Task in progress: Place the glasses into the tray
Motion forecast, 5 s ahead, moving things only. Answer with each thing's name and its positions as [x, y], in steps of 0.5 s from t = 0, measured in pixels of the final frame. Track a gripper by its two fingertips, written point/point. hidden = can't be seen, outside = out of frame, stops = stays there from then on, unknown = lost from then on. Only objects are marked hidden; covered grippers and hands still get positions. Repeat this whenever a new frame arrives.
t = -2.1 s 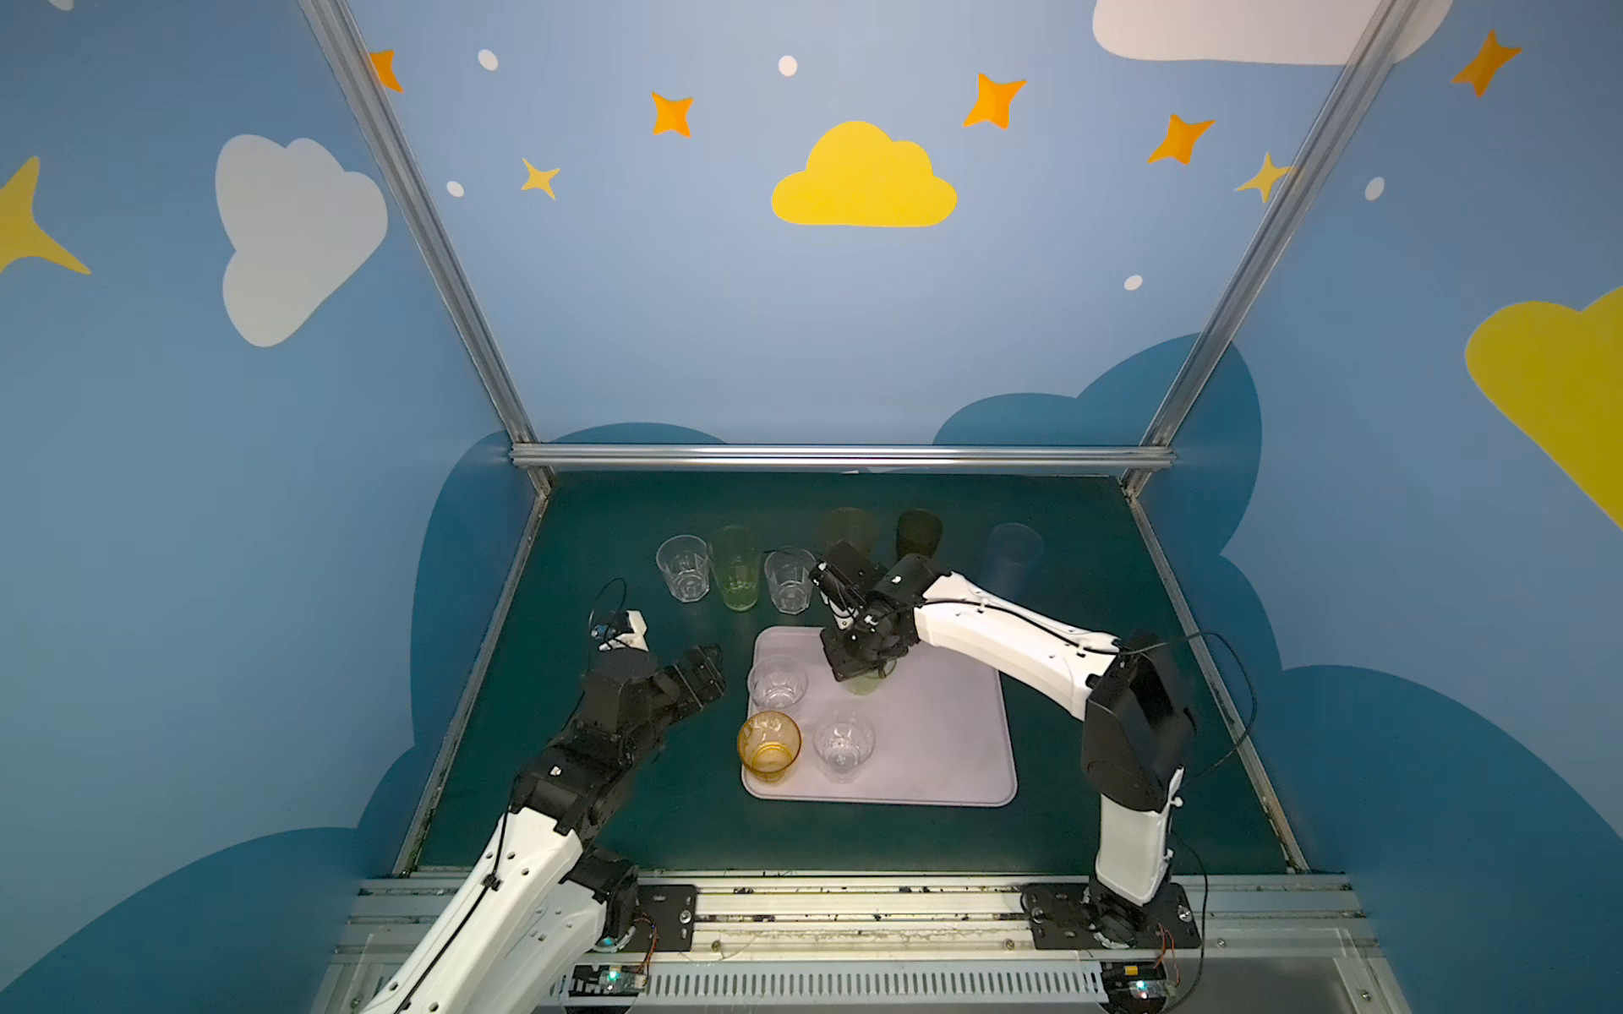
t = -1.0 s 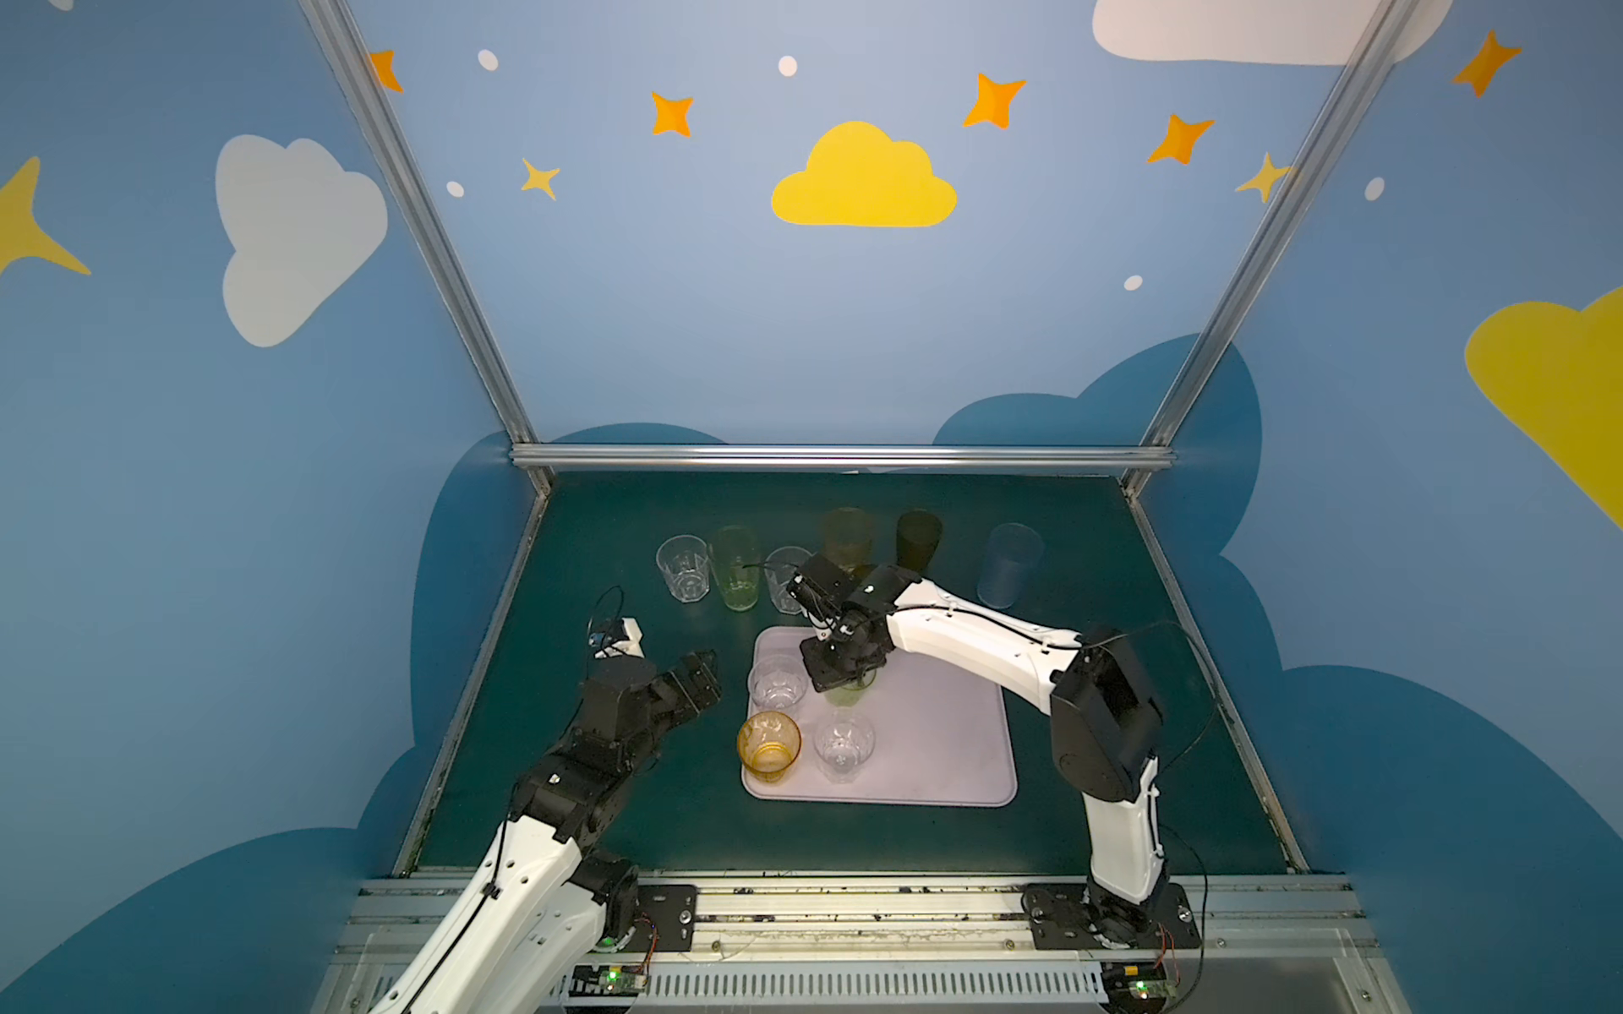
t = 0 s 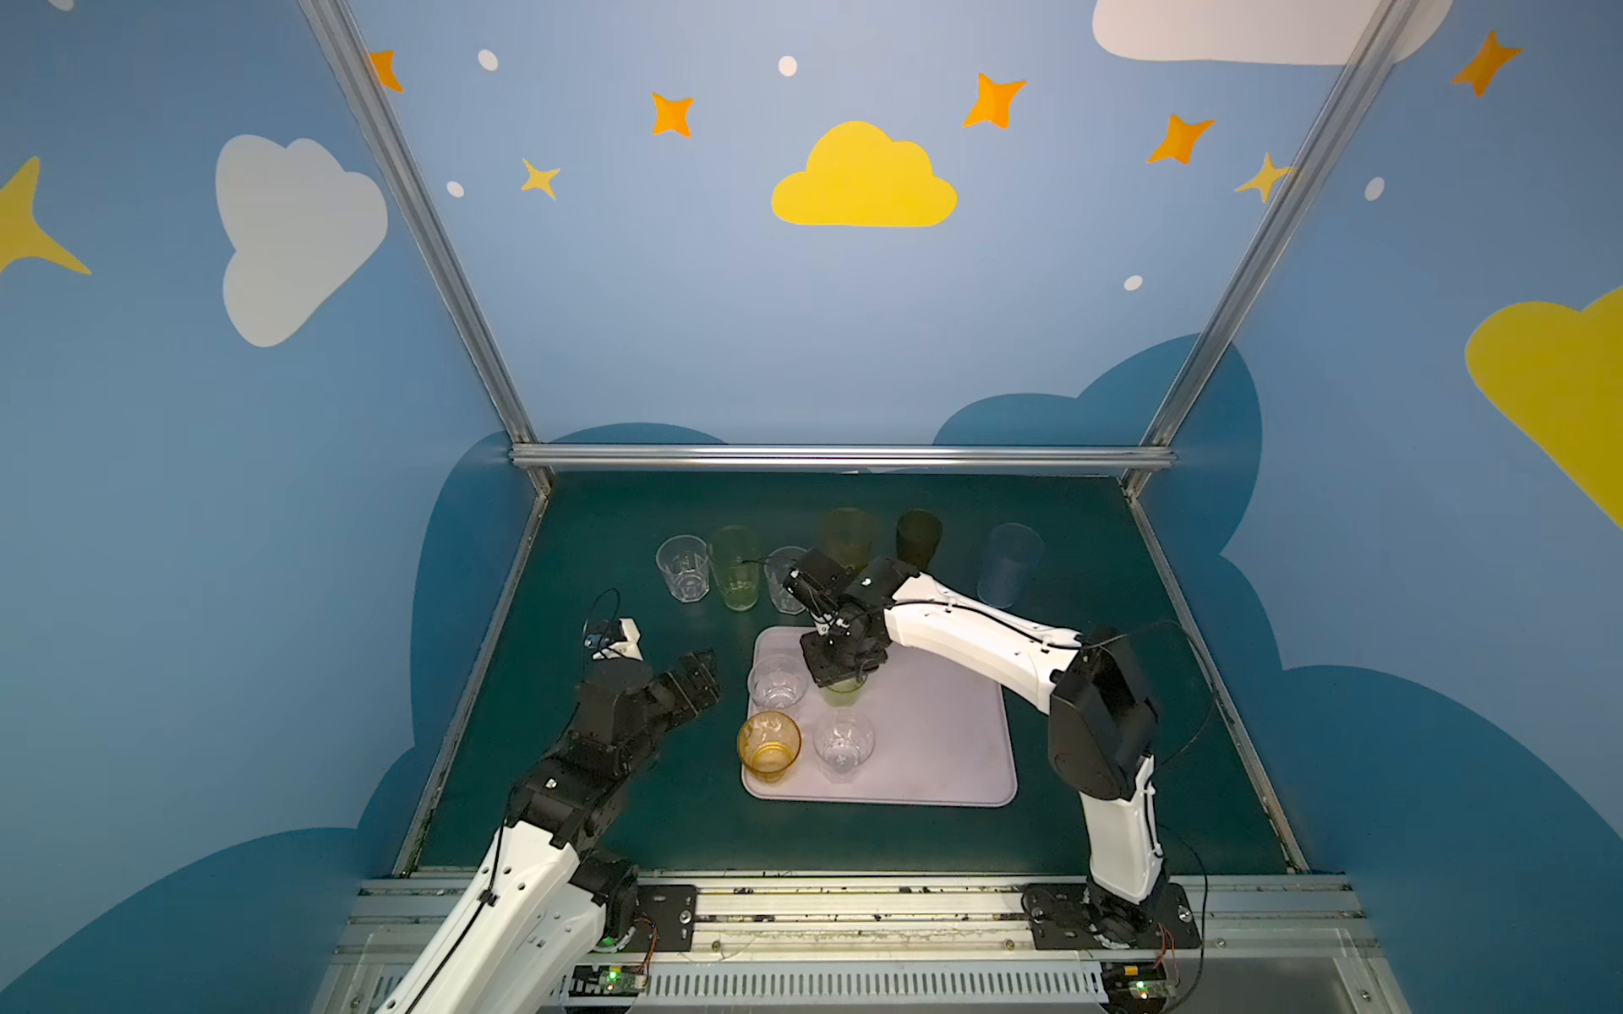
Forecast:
robot's left gripper: [659, 676]/[715, 655] [658, 676]/[715, 655] [659, 679]/[717, 658] [635, 662]/[693, 634] [618, 629]/[669, 593] [626, 582]/[672, 553] [643, 575]/[673, 558] [649, 574]/[666, 565] [657, 572]/[662, 570] [654, 586]/[655, 585] [663, 591]/[664, 590]
robot's right gripper: [816, 678]/[840, 671] [820, 665]/[858, 653] [823, 663]/[865, 649] [828, 657]/[875, 637] [869, 652]/[916, 637] [874, 654]/[918, 640] [892, 656]/[936, 645] [899, 652]/[943, 645] stops

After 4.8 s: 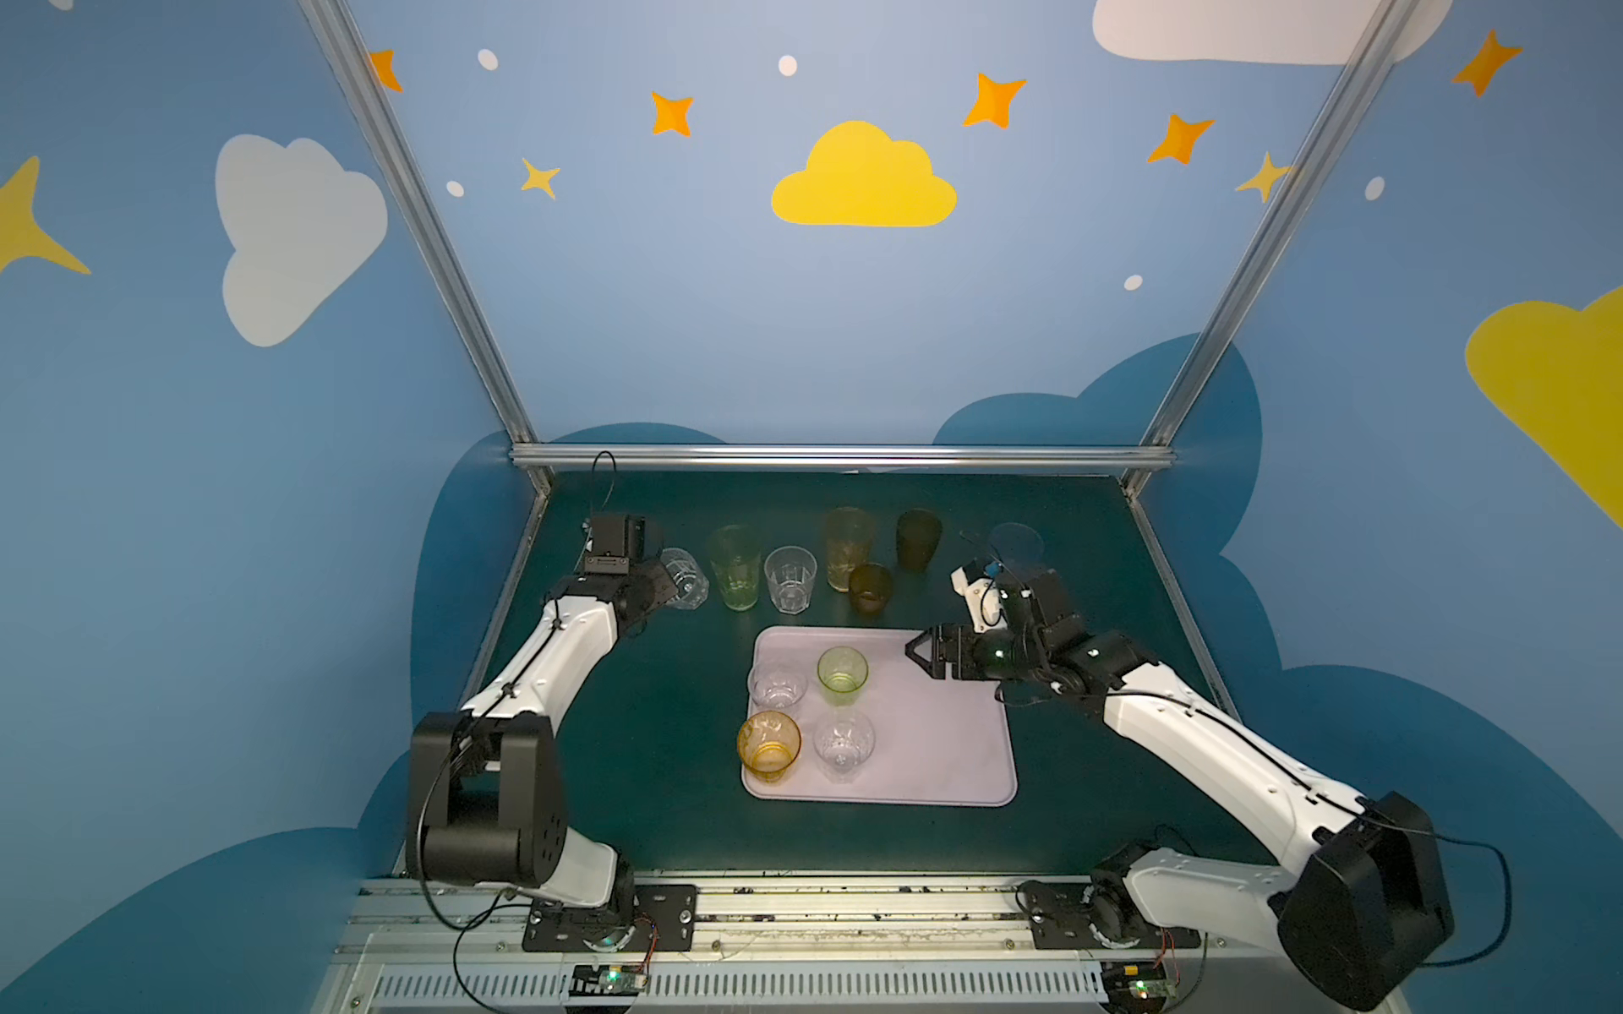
clear faceted glass: [680, 578] [735, 603] [816, 601] [874, 625] [918, 651] [920, 674] [911, 685] [901, 691] stops
robot's left gripper: [651, 586]/[652, 586] [702, 605]/[703, 604] [786, 594]/[787, 594] [859, 607]/[860, 607] [893, 635]/[894, 635] [893, 655]/[894, 655] [886, 669]/[887, 670] [878, 669]/[882, 671] [876, 671]/[891, 678] [864, 644]/[910, 663] [796, 630]/[861, 650]
robot's right gripper: [908, 649]/[950, 649] [922, 658]/[961, 661] [960, 672]/[997, 679] [990, 672]/[1020, 690] [1001, 670]/[1026, 690] [1000, 670]/[1024, 691] [999, 672]/[1023, 693] [999, 673]/[1022, 695] [1000, 672]/[1023, 695] [999, 674]/[1022, 699] [983, 642]/[1014, 665]

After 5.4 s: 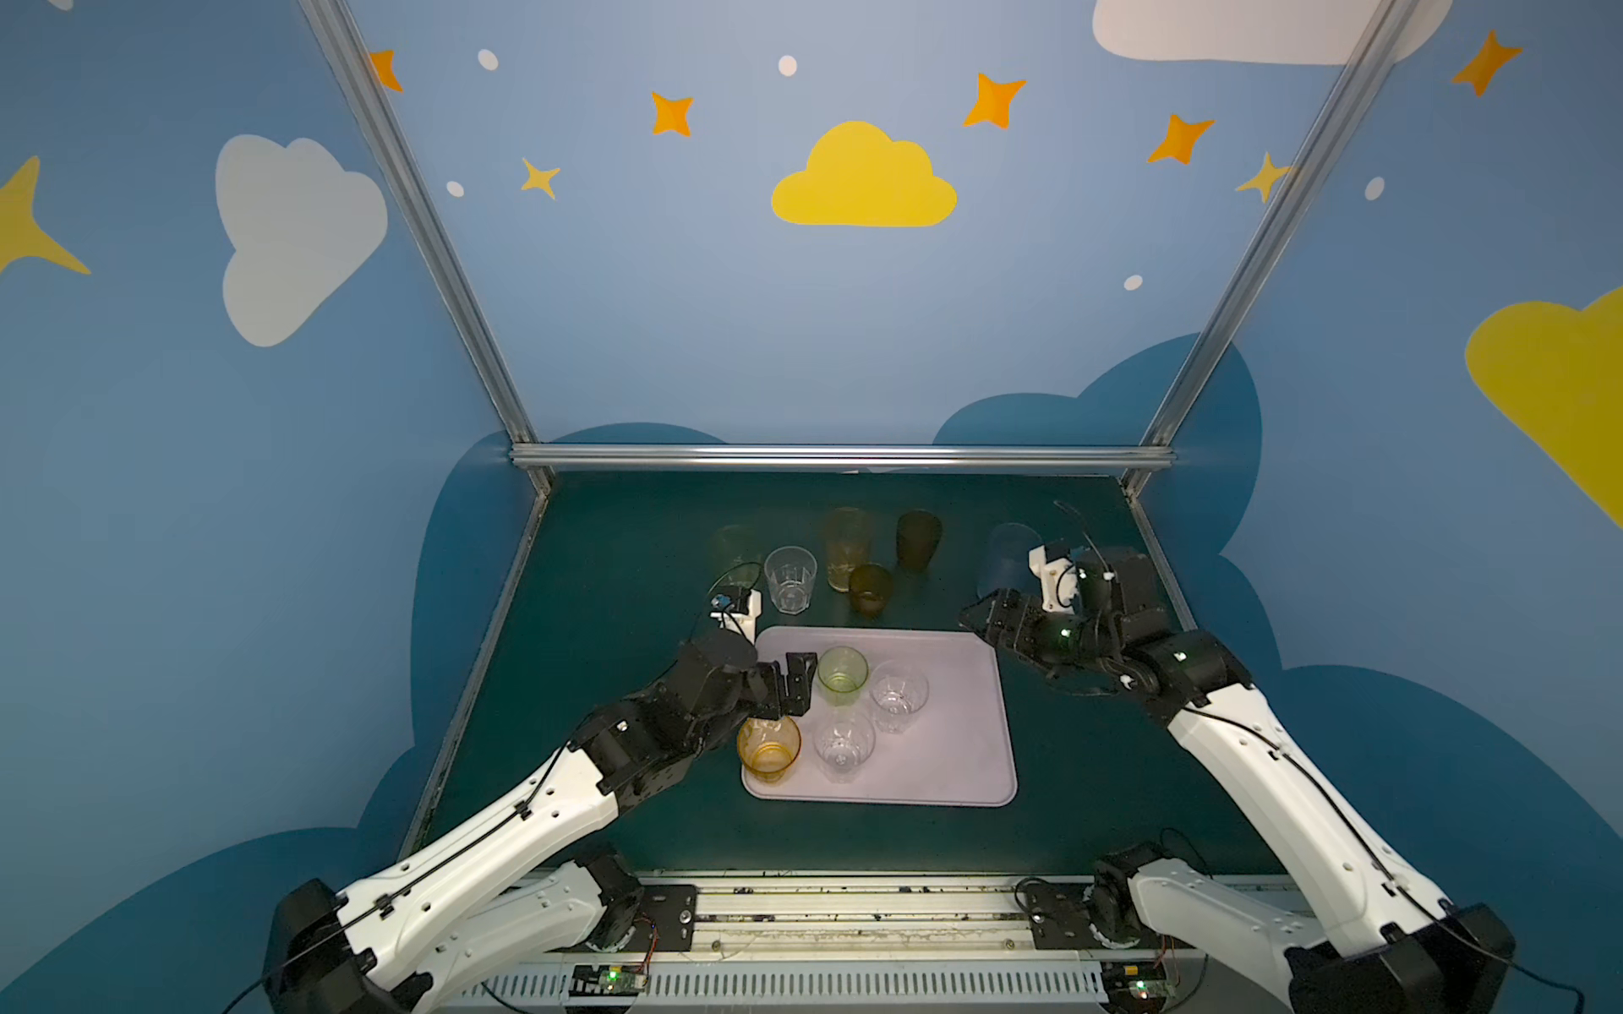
robot's right gripper: [960, 615]/[998, 636] [944, 613]/[985, 630] [935, 611]/[966, 618] [907, 602]/[929, 606] [887, 581]/[908, 586] [887, 586]/[906, 589] [887, 594]/[905, 597] [887, 598]/[902, 600] stops

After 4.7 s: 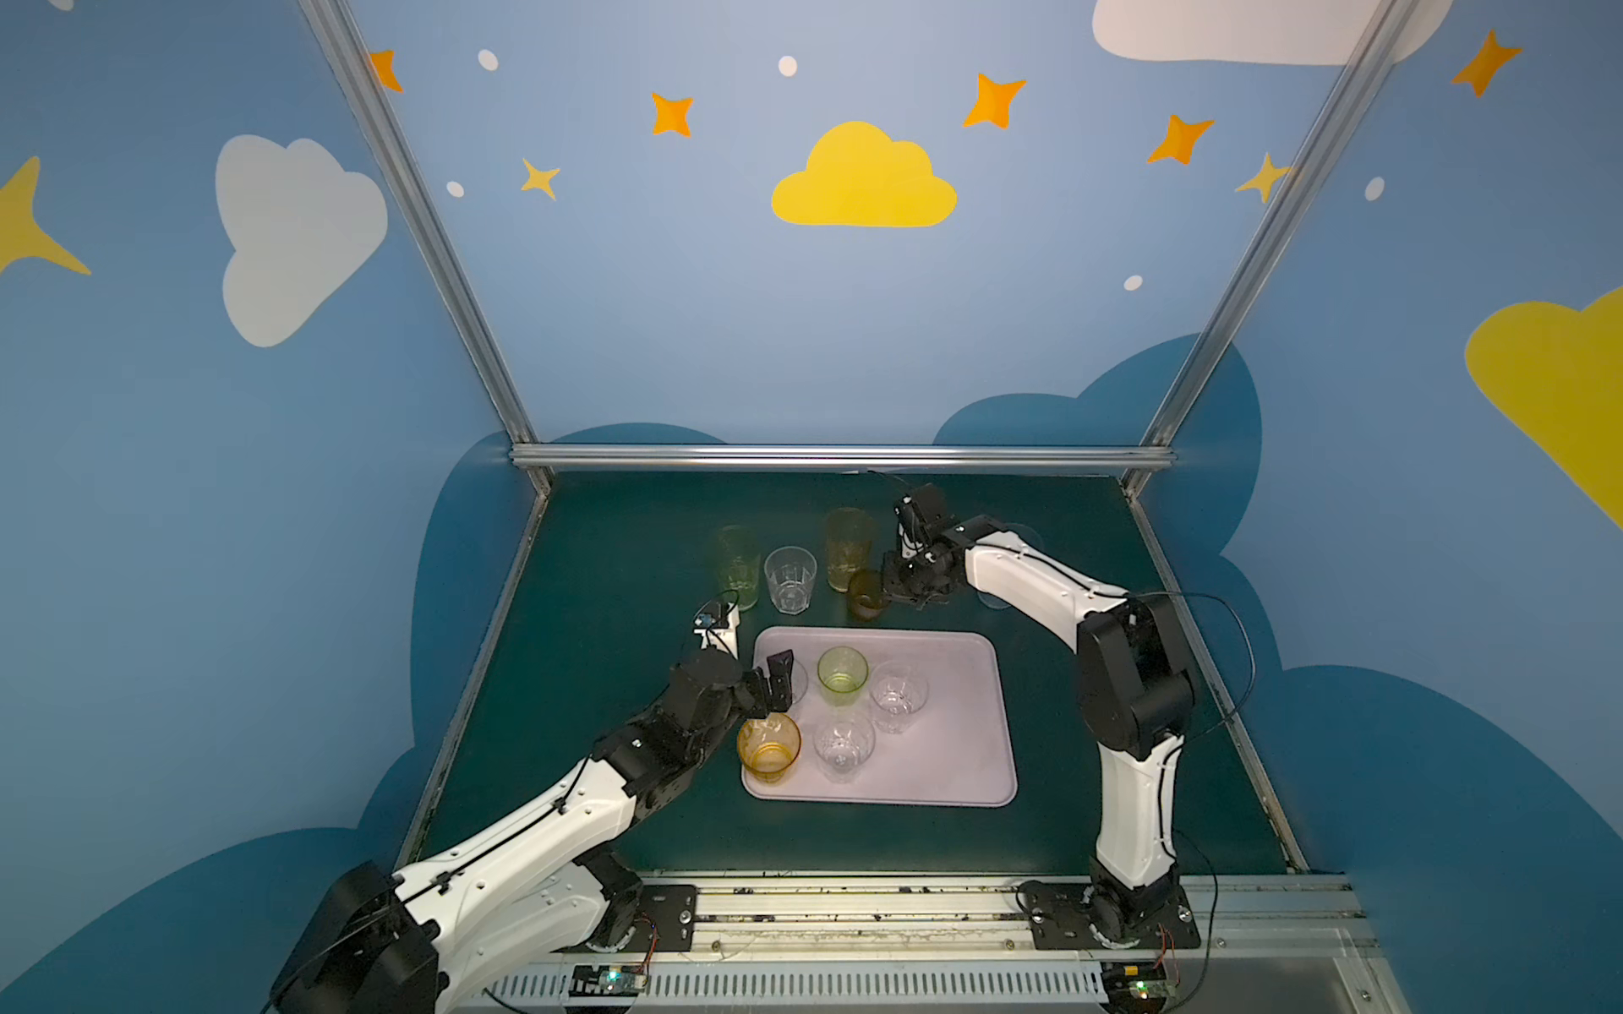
short amber-brown glass: [865, 593] [867, 593] [875, 595] [888, 592] [904, 593] [928, 612] [955, 645] [963, 679] [965, 707] [958, 725] [942, 738]
robot's right gripper: [889, 591]/[893, 592] [892, 591]/[893, 592] [899, 599]/[899, 599] [908, 594]/[908, 594] [927, 588]/[927, 588] [951, 603]/[951, 603] [984, 644]/[985, 644] [994, 680]/[994, 680] [994, 709]/[994, 709] [985, 723]/[985, 723] [971, 737]/[971, 737]

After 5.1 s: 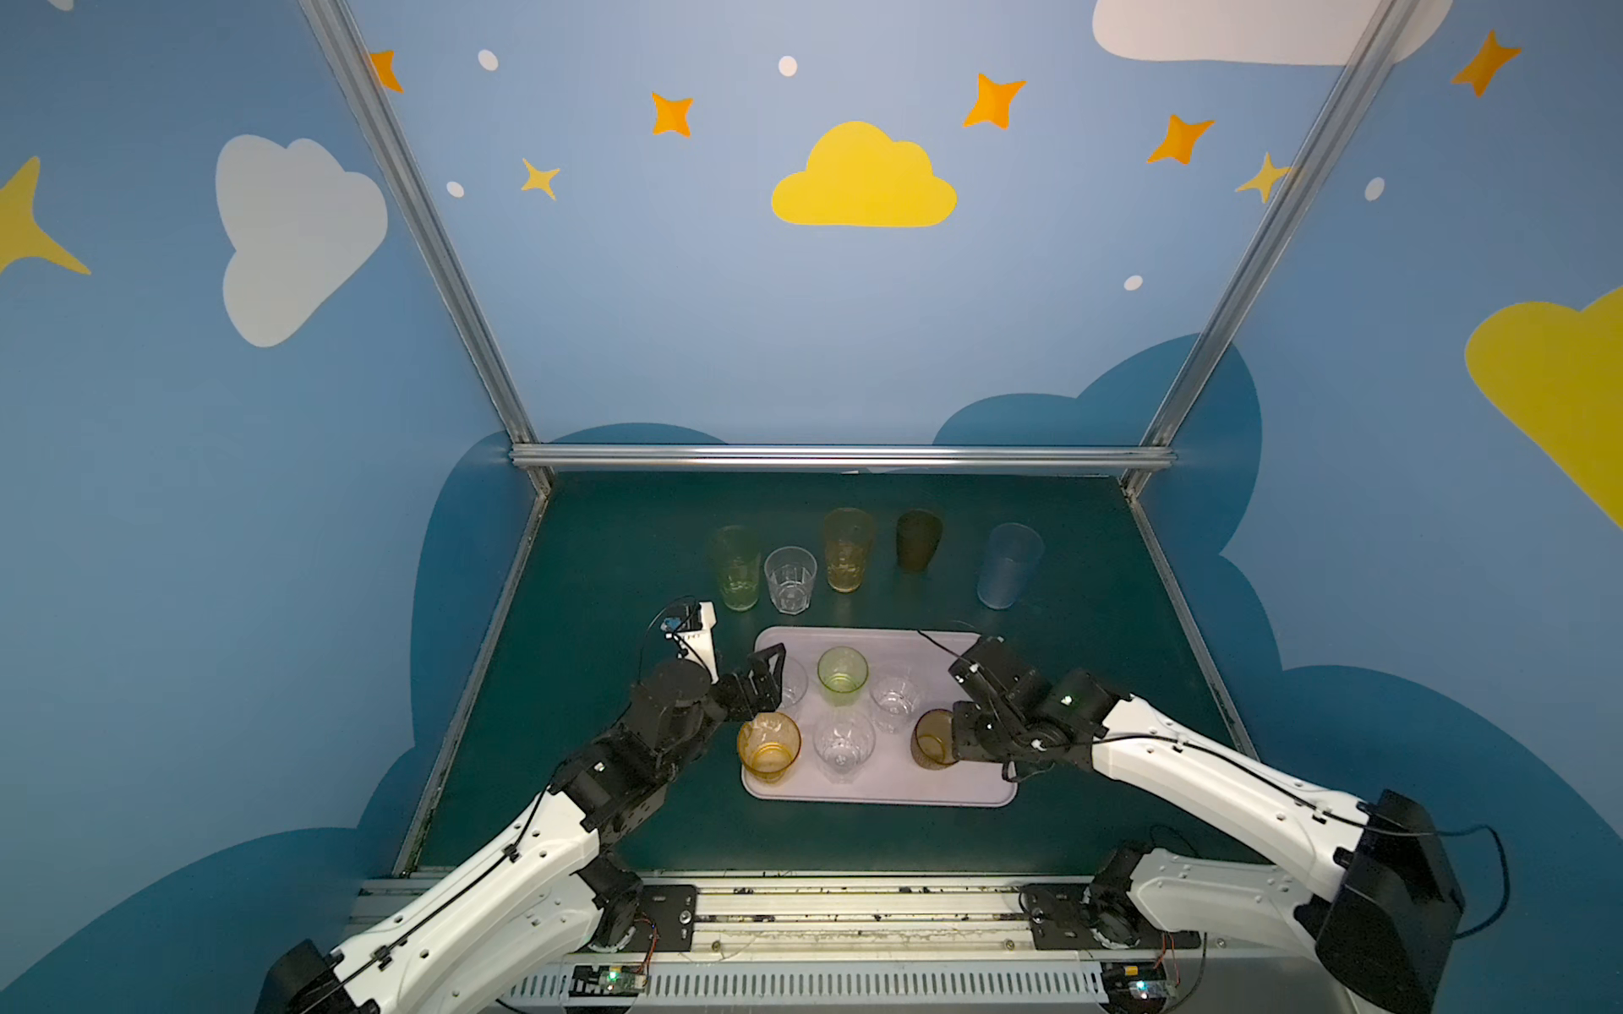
robot's left gripper: [723, 648]/[784, 650] [723, 648]/[783, 650] [721, 648]/[781, 649] [718, 652]/[779, 652] [750, 621]/[812, 621] [758, 621]/[819, 622] [760, 621]/[820, 620] [757, 624]/[817, 622] [750, 626]/[810, 623] stops
robot's right gripper: [966, 737]/[966, 737] [940, 734]/[941, 734] [928, 738]/[940, 737] [913, 726]/[962, 726] [915, 633]/[962, 645] [899, 545]/[943, 557] [904, 523]/[941, 531] [908, 527]/[936, 532] [907, 535]/[925, 538] stops

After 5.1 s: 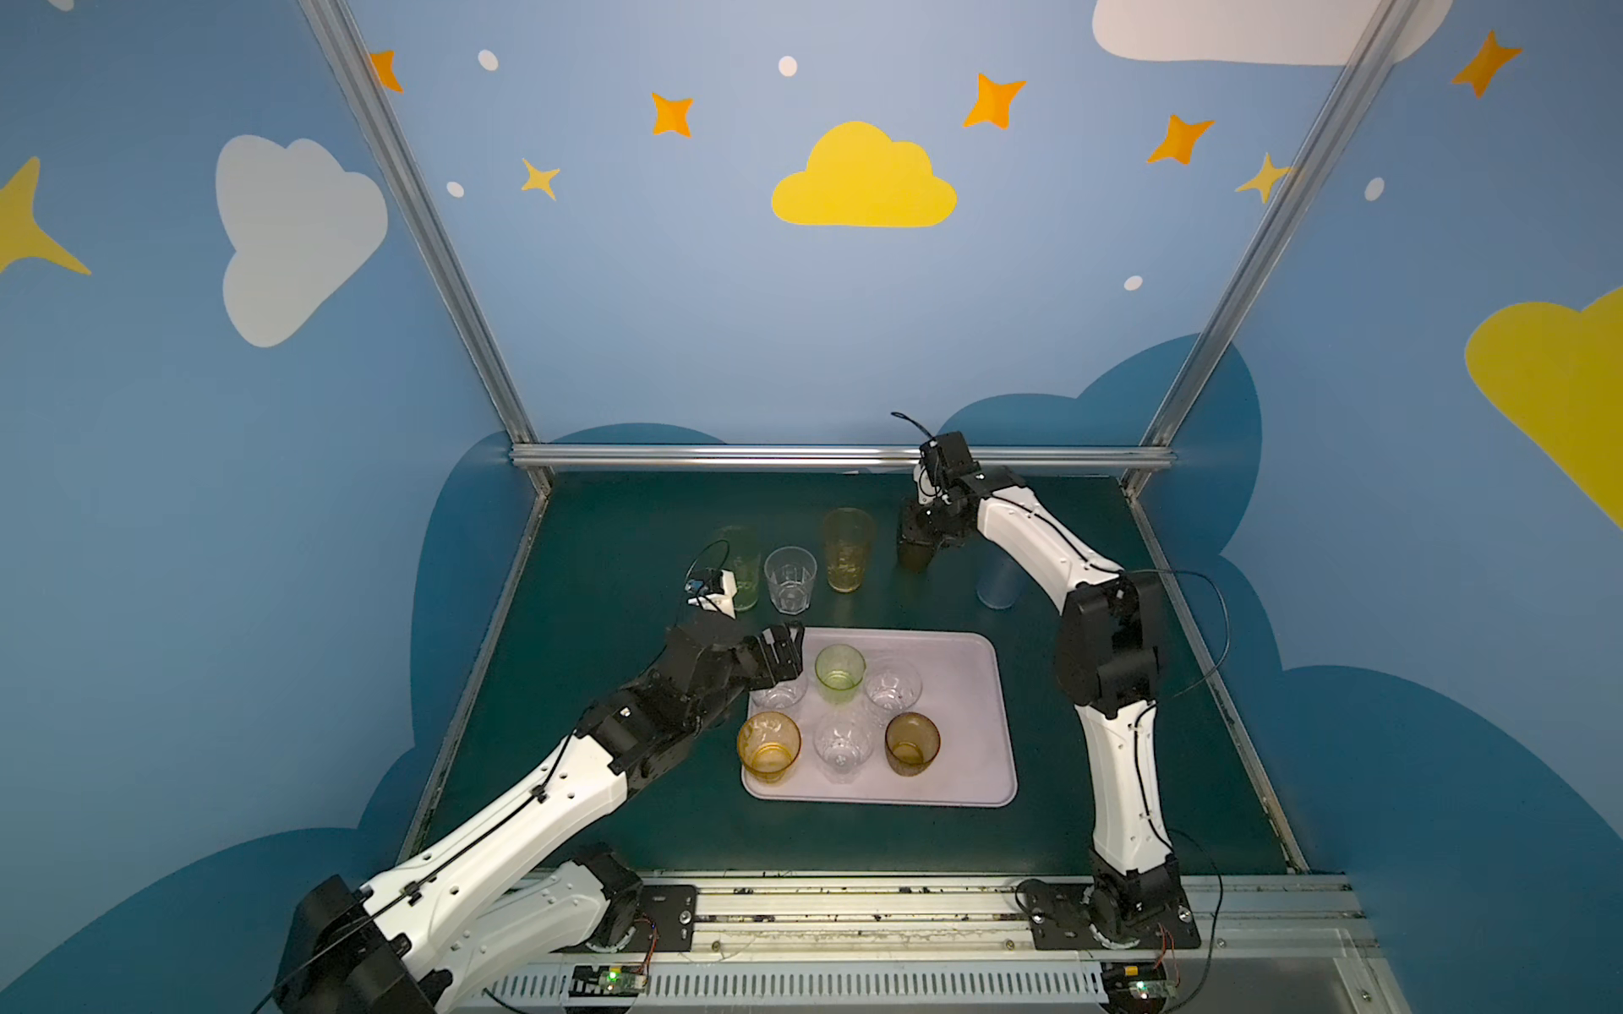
tall dark brown glass: [918, 540] [918, 540] [919, 540] [920, 540] [922, 536] [926, 527] [928, 520] [938, 530] [965, 564] [987, 620] [980, 680]
robot's left gripper: [741, 632]/[802, 628] [742, 632]/[803, 627] [740, 632]/[801, 627] [736, 631]/[798, 626] [730, 636]/[792, 630] [725, 635]/[786, 626] [717, 629]/[777, 615] [705, 625]/[764, 610] [728, 632]/[787, 626] [753, 633]/[810, 631] [767, 634]/[822, 634]
robot's right gripper: [900, 534]/[913, 535] [897, 532]/[909, 533] [900, 538]/[906, 538] [906, 534]/[907, 534] [906, 534]/[907, 534] [913, 521]/[914, 521] [917, 513]/[918, 513] [923, 522]/[925, 522] [947, 555]/[948, 554] [979, 615]/[980, 615] [970, 675]/[971, 674]

